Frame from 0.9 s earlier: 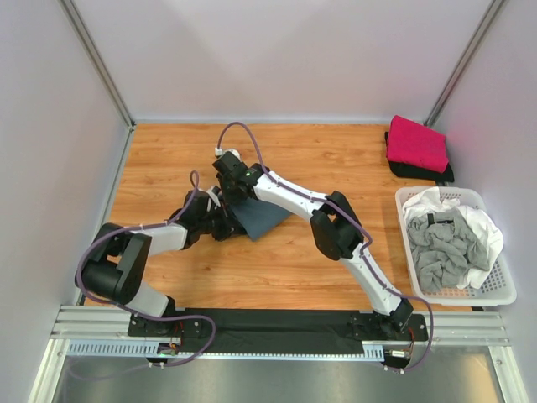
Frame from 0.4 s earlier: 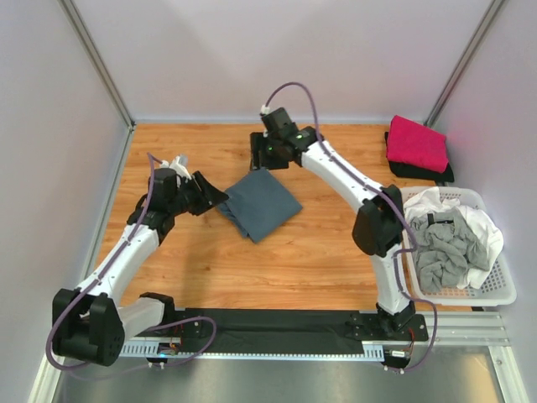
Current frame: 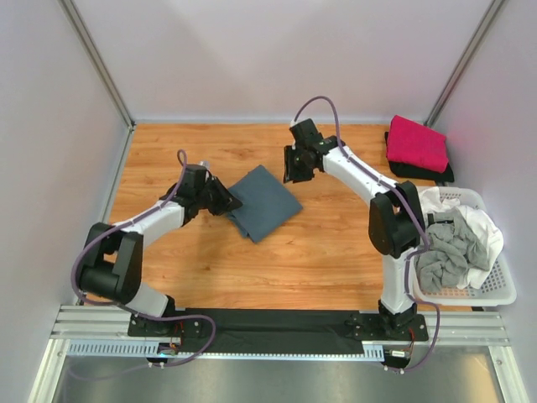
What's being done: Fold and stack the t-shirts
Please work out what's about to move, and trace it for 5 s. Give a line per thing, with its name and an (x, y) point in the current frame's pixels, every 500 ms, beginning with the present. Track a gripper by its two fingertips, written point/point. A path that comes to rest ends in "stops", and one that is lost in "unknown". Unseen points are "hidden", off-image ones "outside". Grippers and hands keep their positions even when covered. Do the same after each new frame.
folded slate-blue t-shirt: (262, 203) (260, 201) (257, 199) (254, 196) (253, 196) (264, 187) (279, 175) (315, 157) (357, 148) (389, 141) (402, 130)
robot's left gripper: (240, 204)/(241, 203) (229, 206)/(229, 206) (231, 179)/(231, 179) (211, 163)/(230, 155) (203, 199)/(223, 190) (201, 202)/(221, 194) (199, 200)/(219, 191) (198, 194)/(218, 184) (198, 195)/(217, 185) (203, 185)/(221, 175) (205, 186)/(222, 175)
robot's right gripper: (285, 181)/(292, 181) (288, 209)/(292, 209) (280, 217)/(283, 217) (279, 158)/(302, 164) (273, 186)/(293, 195) (264, 188)/(280, 196) (279, 188)/(280, 188) (342, 143)/(342, 143) (380, 134)/(380, 134) (412, 129)/(412, 129) (416, 115)/(416, 115)

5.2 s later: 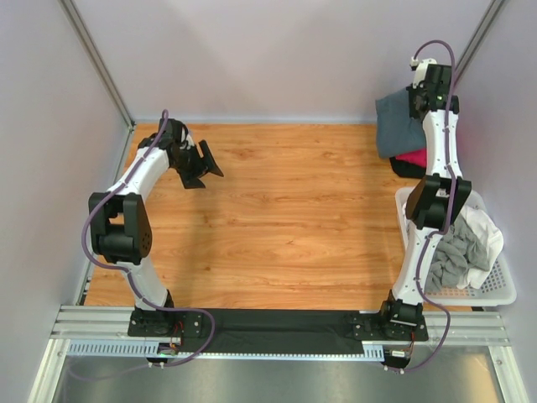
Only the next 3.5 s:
folded slate-blue t-shirt: (404, 123) (415, 126) (419, 134) stops
robot's left gripper: (206, 186)/(222, 175) (209, 189)/(225, 177) (211, 177)/(226, 166) (207, 171)/(225, 162) (180, 136)/(204, 133) (170, 188)/(195, 185) (173, 202)/(197, 198) (172, 202)/(196, 197)
robot's right gripper: (419, 111)/(419, 111) (435, 118)/(435, 118) (431, 130)/(455, 127) (446, 84)/(482, 87) (405, 125)/(435, 135) (391, 180)/(418, 193) (385, 195)/(410, 210) (388, 192)/(414, 207)

